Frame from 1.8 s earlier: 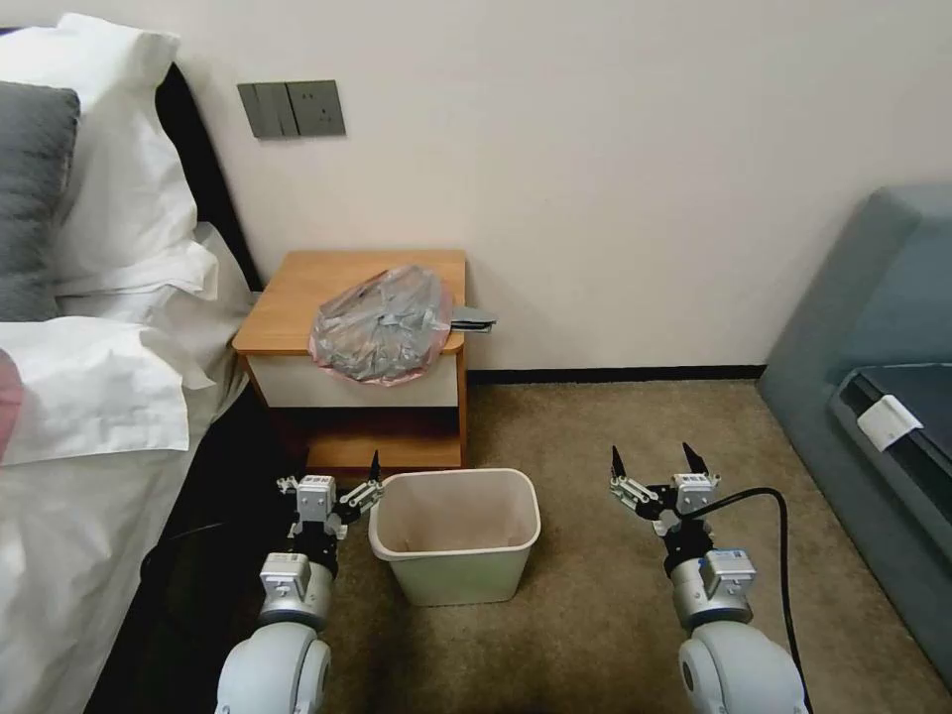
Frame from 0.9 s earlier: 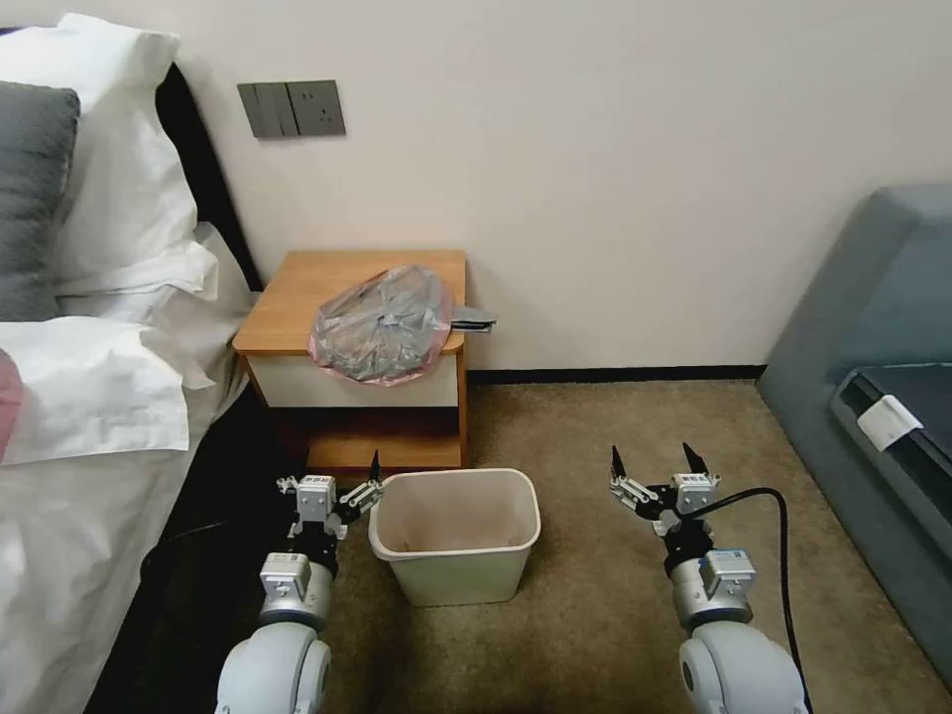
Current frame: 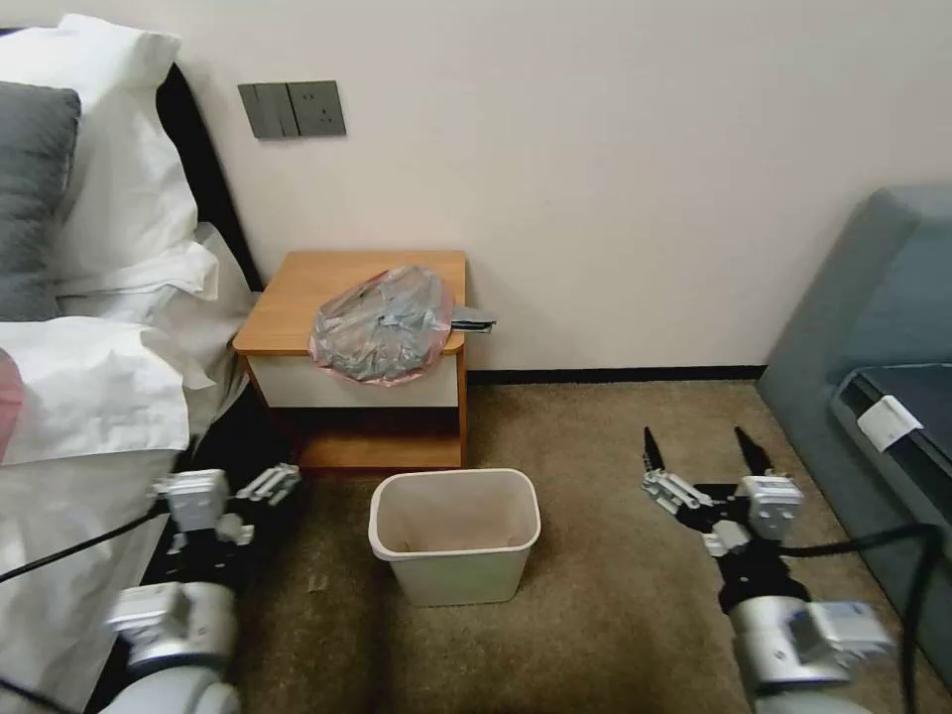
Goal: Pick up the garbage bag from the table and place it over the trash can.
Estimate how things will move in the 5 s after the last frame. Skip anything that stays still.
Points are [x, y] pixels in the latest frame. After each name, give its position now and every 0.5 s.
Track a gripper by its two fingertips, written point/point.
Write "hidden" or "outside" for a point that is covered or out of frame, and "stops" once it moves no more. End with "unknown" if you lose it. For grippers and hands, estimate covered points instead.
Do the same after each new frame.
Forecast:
gray garbage bag with pink rim: [385, 326] [385, 326] [385, 326] [385, 326] [385, 326] [385, 331] [387, 389] [391, 454] [395, 500] [397, 521] [398, 522]
robot's left gripper: [196, 436]/[285, 427] [150, 451]/[252, 444] [156, 481]/[258, 472] [164, 496]/[263, 485] [156, 501]/[257, 488] [153, 500]/[255, 488] [159, 494]/[262, 486] [171, 481]/[274, 476] [163, 471]/[268, 464] [165, 467]/[268, 459] [236, 473]/[321, 470]
robot's right gripper: [737, 432]/[648, 432] [711, 443]/[633, 434] [584, 407]/[569, 362] [496, 356]/[491, 308] [476, 333]/[470, 299] [474, 325]/[472, 315] [483, 369]/[483, 369] [481, 449]/[481, 448] [492, 495]/[486, 487] [529, 513]/[502, 481] [591, 500]/[555, 451]

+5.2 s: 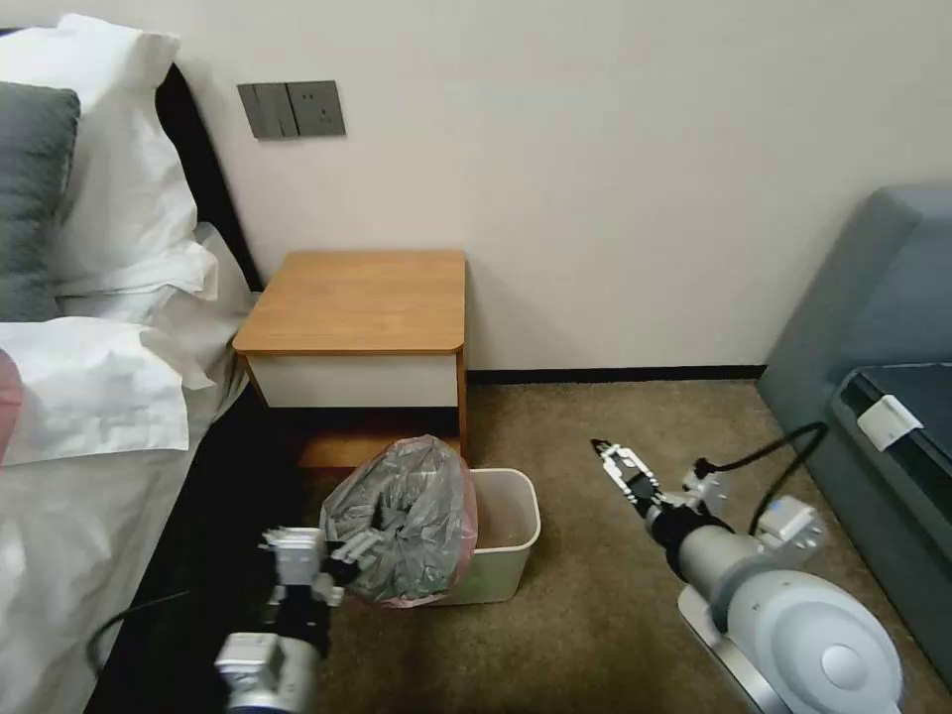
gray garbage bag with pink rim: [399, 522] [401, 522] [403, 522] [405, 522] [410, 521] [416, 520] [421, 519] stops
robot's left gripper: [305, 492]/[379, 492] [328, 512]/[379, 506] [333, 512]/[384, 504] [340, 513]/[377, 506] [351, 505]/[388, 499] [368, 499]/[405, 494] [367, 497]/[404, 494] [353, 504]/[391, 500] [361, 500]/[397, 496] [365, 502]/[400, 499] [369, 504]/[396, 501]
robot's right gripper: [630, 498]/[594, 444] [664, 504]/[625, 449] [670, 516]/[632, 458] [672, 524]/[632, 466] [668, 530]/[629, 472] [668, 531]/[629, 473] [661, 530]/[623, 473] [650, 530]/[613, 473] [652, 532]/[614, 475] stops

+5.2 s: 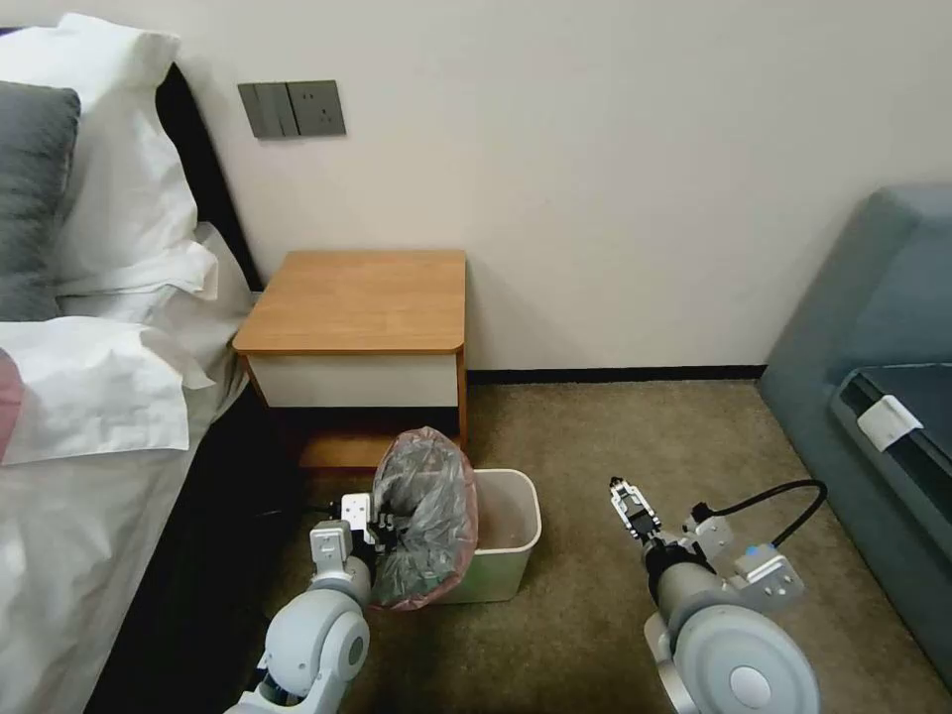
gray garbage bag with pink rim: [424, 518] [418, 507] [408, 501] [398, 494] [388, 488] [389, 486] [393, 486] [404, 478] [419, 454] [414, 466] [409, 466]
pale plastic trash can: [455, 534] [452, 510] [449, 505] [446, 499] [443, 494] [442, 491] [440, 490] [437, 491] [437, 492] [415, 479] [412, 478]
robot's left gripper: [377, 504]/[390, 503] [375, 485]/[380, 484] [362, 471]/[367, 471] [349, 452]/[354, 451] [343, 450]/[348, 450] [344, 448]/[349, 448] [338, 453]/[343, 453] [346, 459]/[351, 459] [342, 456]/[347, 456] [319, 442]/[323, 441] [314, 438]/[318, 437]
robot's right gripper: [651, 539]/[614, 482] [656, 485]/[615, 434] [522, 461]/[468, 448] [477, 478]/[418, 482] [464, 458]/[412, 459] [440, 466]/[418, 466] [435, 460]/[435, 460] [455, 398]/[454, 398] [500, 383]/[500, 383] [513, 408]/[513, 408] [507, 435]/[499, 430]

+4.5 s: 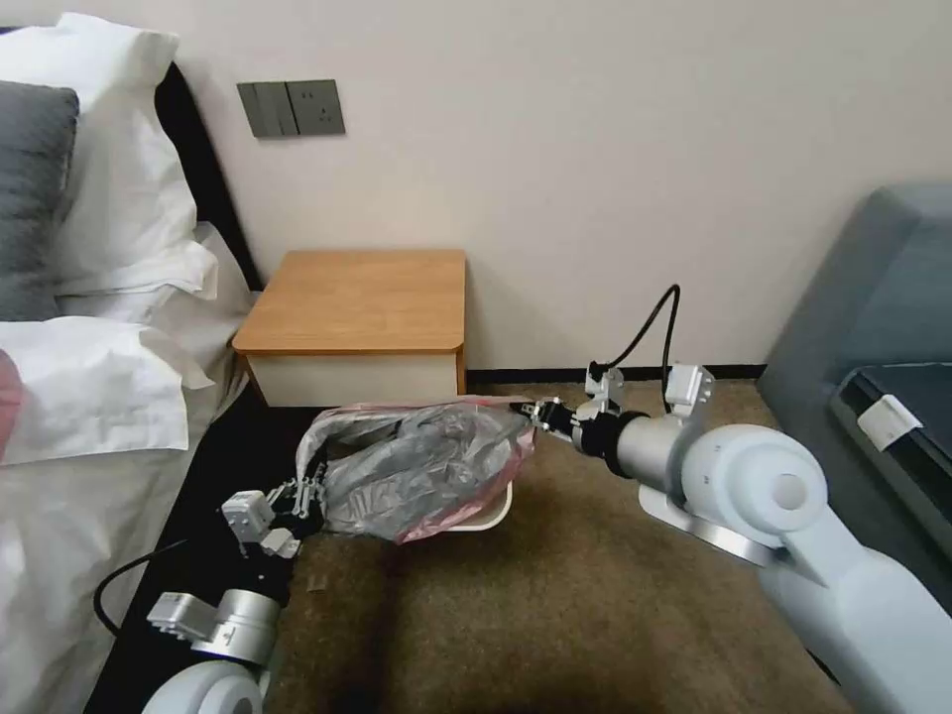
gray garbage bag with pink rim: [414, 466] [409, 466] [405, 467] [401, 466] [398, 461] [395, 456] [393, 451] [391, 448] [393, 444] [393, 449] [390, 452]
pale plastic trash can: [415, 479] [412, 478] [410, 477] [407, 475] [403, 468] [399, 462] [396, 457] stops
robot's left gripper: [319, 442]/[323, 441] [314, 438]/[318, 437] [309, 433]/[313, 432] [320, 434]/[324, 433] [321, 436]/[324, 436] [310, 441]/[314, 440] stops
robot's right gripper: [513, 408]/[513, 408] [507, 435]/[499, 430] [534, 478]/[494, 462] [565, 464]/[507, 448] [574, 435]/[519, 418] [559, 461]/[510, 430] [512, 445]/[501, 392] [499, 426]/[491, 384] [488, 413]/[486, 399] [488, 414]/[488, 414] [502, 443]/[502, 443]

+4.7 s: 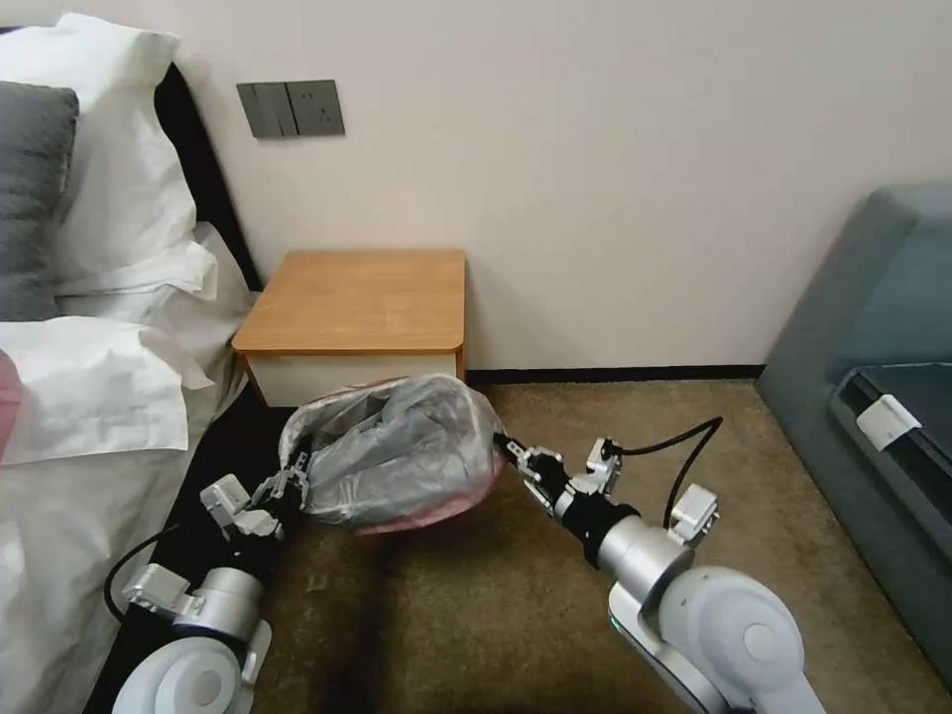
gray garbage bag with pink rim: [393, 452] [388, 453] [383, 453] [383, 457] [399, 472] [402, 473] [403, 467] [404, 464] [411, 466] [408, 467] [387, 472]
pale plastic trash can: [393, 454] [390, 453] [387, 452] [389, 455] [404, 470] [408, 471] [408, 466] [409, 467] [415, 469] [413, 470] [393, 473]
robot's left gripper: [305, 437]/[308, 436] [303, 438]/[306, 436] [300, 432]/[303, 430] [296, 437]/[300, 435] [326, 443]/[331, 442] [323, 442]/[327, 442] [319, 432]/[324, 432] [318, 423]/[323, 424] [326, 419]/[332, 420] [332, 420]/[337, 421] [299, 433]/[303, 433]
robot's right gripper: [496, 440]/[496, 439] [500, 443]/[500, 443] [506, 460]/[501, 457] [546, 406]/[509, 404] [415, 434]/[402, 459] [388, 453]/[387, 454] [378, 450]/[377, 450] [394, 449]/[394, 450] [396, 450]/[396, 450] [405, 448]/[404, 448] [388, 453]/[388, 453]

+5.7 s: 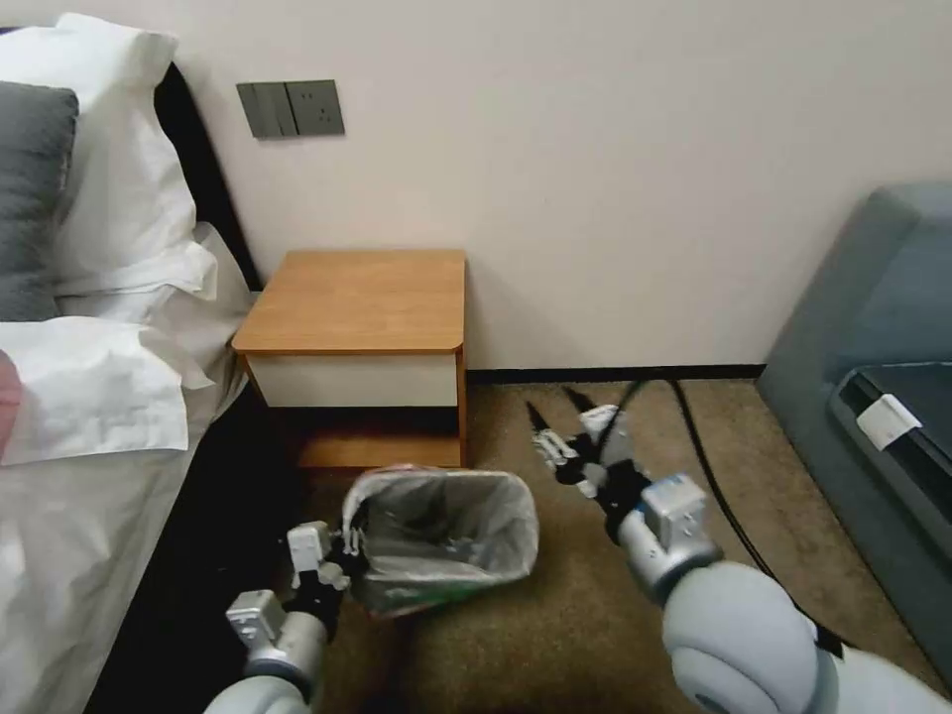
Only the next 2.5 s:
gray garbage bag with pink rim: [440, 538] [455, 561] stops
pale plastic trash can: [442, 540] [457, 563] stops
robot's left gripper: [362, 504]/[366, 503] [384, 530]/[388, 529] [366, 538]/[400, 531] [286, 503]/[353, 495] [229, 507]/[311, 502] [226, 520]/[310, 513]
robot's right gripper: [570, 392]/[532, 407] [626, 405]/[549, 422] [620, 413]/[544, 429] [627, 436]/[552, 446] [663, 506]/[590, 515] [676, 511]/[600, 517]

